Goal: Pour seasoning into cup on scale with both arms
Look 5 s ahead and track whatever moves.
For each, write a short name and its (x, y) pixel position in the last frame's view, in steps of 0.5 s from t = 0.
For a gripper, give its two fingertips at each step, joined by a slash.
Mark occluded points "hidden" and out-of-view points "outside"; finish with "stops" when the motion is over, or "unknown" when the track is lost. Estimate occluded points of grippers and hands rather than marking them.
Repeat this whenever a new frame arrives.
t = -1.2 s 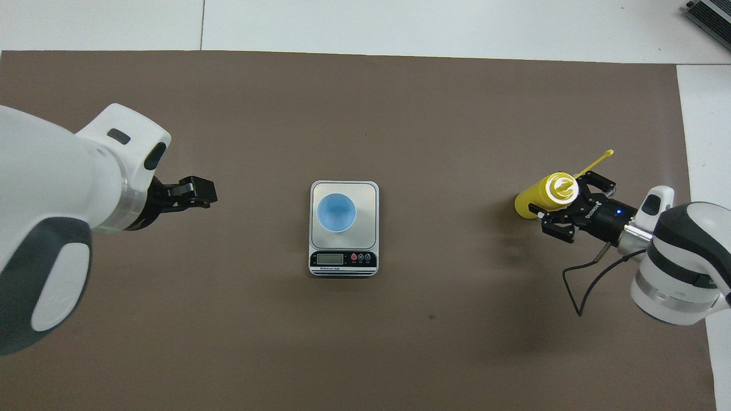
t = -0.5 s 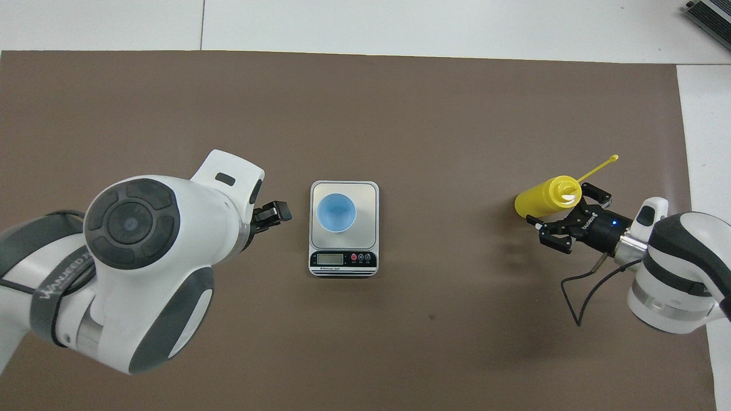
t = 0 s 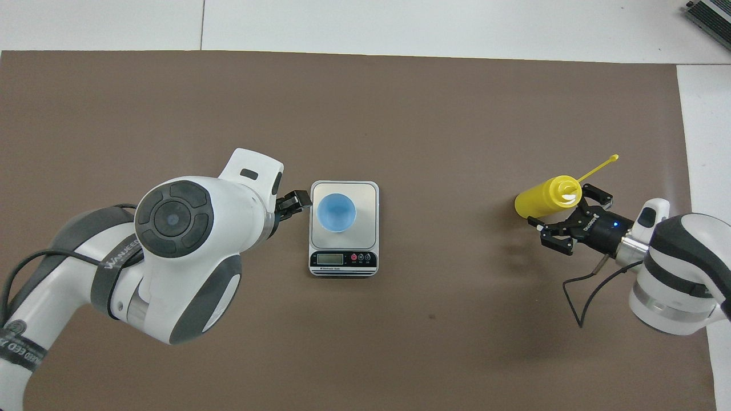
robot's left gripper: (298, 201)/(256, 222) (312, 208)/(270, 228) (290, 197)/(243, 215) (157, 164)/(99, 178) (101, 168)/(39, 176) (96, 177)/(35, 184) (98, 192)/(37, 198) (90, 193)/(29, 200) stops
robot's right gripper: (555, 188)/(530, 217) (564, 184)/(538, 214) (572, 194)/(549, 225) (593, 193)/(568, 224) (616, 200)/(585, 227) (632, 203)/(589, 221) (655, 203)/(598, 204) (679, 190)/(616, 184) (685, 186)/(619, 178) (699, 176)/(630, 168) (688, 187)/(622, 179)

